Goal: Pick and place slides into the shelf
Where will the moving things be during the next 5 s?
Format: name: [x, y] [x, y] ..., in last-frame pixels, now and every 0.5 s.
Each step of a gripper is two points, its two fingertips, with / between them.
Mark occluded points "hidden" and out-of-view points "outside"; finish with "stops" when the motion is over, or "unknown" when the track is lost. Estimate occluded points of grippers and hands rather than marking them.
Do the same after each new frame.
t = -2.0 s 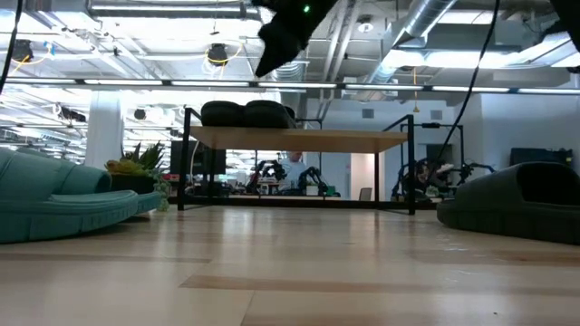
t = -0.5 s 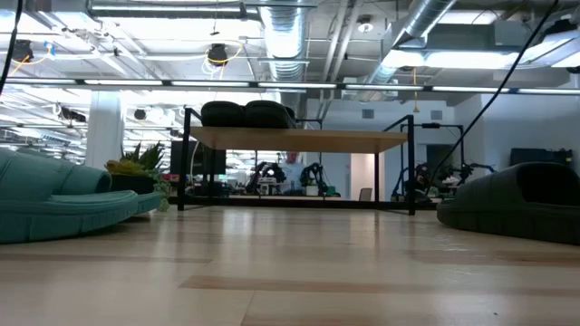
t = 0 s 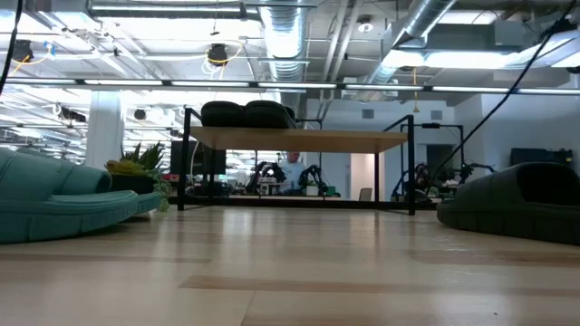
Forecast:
teal slide sandal: [80, 188] [80, 188] [80, 188] [80, 188] [80, 188] [80, 188] [86, 188] [117, 189] [150, 174] [187, 166] [200, 176]
teal slide sandal: [43, 199] [43, 199] [43, 199] [43, 199] [43, 199] [43, 199] [43, 199] [43, 199] [55, 199] [62, 199] [62, 199]
robot's left gripper: outside outside outside [58, 65]/[42, 67] [19, 110]/outside [33, 144]/[13, 151] [48, 160]/[30, 168] [86, 162]/[84, 163] [160, 143]/[160, 143] [203, 133]/[204, 133] [219, 162]/[219, 162]
robot's right gripper: outside outside outside/[462, 5] outside outside outside outside outside outside outside outside

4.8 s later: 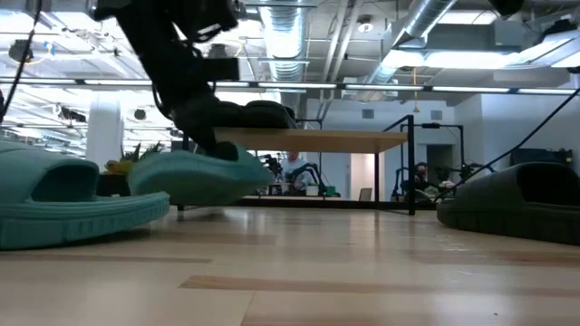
teal slide sandal: [199, 176] [201, 177] [202, 179] [206, 187] [209, 194] [209, 195] [209, 195] [209, 195] [209, 195] [211, 195] [216, 195]
robot's left gripper: [215, 151]/[215, 151] [211, 156]/[211, 156] [214, 152]/[214, 152] [215, 164]/[215, 165] [212, 162]/[215, 168] [212, 149]/[215, 156] [204, 137]/[196, 139] [203, 155]/[194, 157] [209, 170]/[200, 173] [191, 193]/[182, 197] [218, 189]/[215, 193]

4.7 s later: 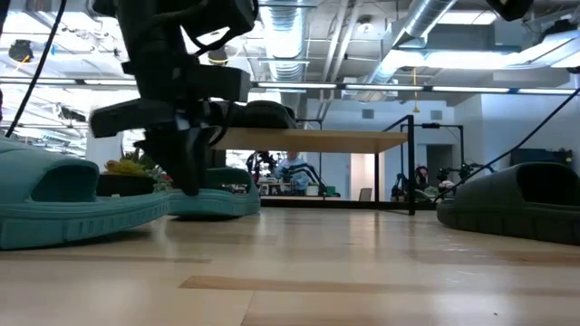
teal slide sandal: [212, 195] [219, 195] [225, 195] stops
robot's left gripper: [203, 191]/[197, 195] [228, 188]/[228, 191] [225, 210]/[224, 215] [217, 206]/[215, 211] [215, 206]/[214, 208] [221, 205]/[220, 207] [224, 202]/[224, 204] [217, 199]/[216, 201] [220, 199]/[219, 201] [221, 197]/[218, 205] [219, 196]/[215, 205]

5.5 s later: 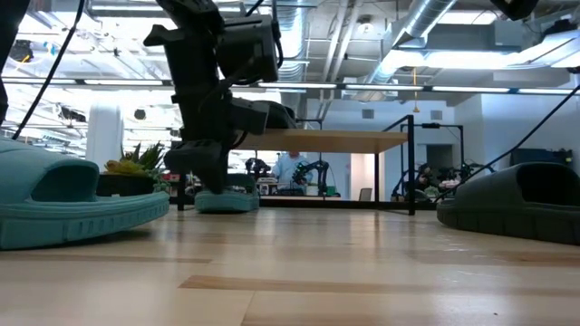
teal slide sandal: [62, 199] [62, 199] [62, 199] [62, 199] [62, 199] [62, 199] [62, 199] [75, 195] [92, 190] [109, 186] [190, 139]
robot's left gripper: [223, 185]/[219, 194] [218, 152]/[214, 159] [166, 85]/[160, 87] [81, 48]/[59, 40] outside outside outside outside [14, 135]/outside [130, 143]/[130, 143] [223, 127]/[223, 127]

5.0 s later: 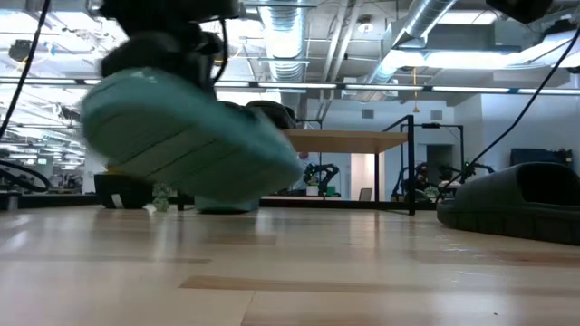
teal slide sandal: [190, 139] [239, 139] [257, 189] [271, 192] [285, 195] [290, 197] stops
robot's left gripper: [223, 127]/[223, 127] [254, 126]/[254, 126] [279, 165]/[279, 165] [279, 158]/[279, 158] [281, 158]/[283, 163] [274, 98]/[274, 101] [216, 20]/[216, 15] [161, 13]/[161, 4] [156, 24]/[156, 17] stops
robot's right gripper: outside outside outside outside outside outside/[471, 8] [416, 43]/[414, 58] [352, 71]/[349, 90] [306, 118]/[309, 129] [310, 139]/[313, 141] [308, 142]/[312, 142]

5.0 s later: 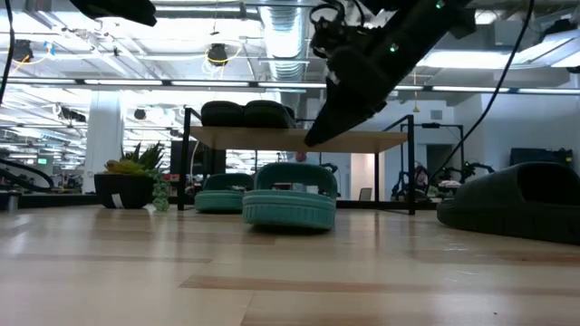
teal slide sandal: [290, 197] [293, 195] [297, 193] [295, 188] [285, 184] [285, 181] [277, 179] [283, 187] [285, 195] stops
robot's right gripper: [308, 142]/[312, 142] [305, 157]/[308, 153] [301, 177]/[305, 170] [298, 167]/[298, 166] [293, 164]/[294, 163] [292, 164]/[293, 163] [286, 163]/[287, 163] [287, 167]/[288, 165] [280, 165]/[281, 164] [290, 169]/[291, 167] [265, 153]/[266, 152]

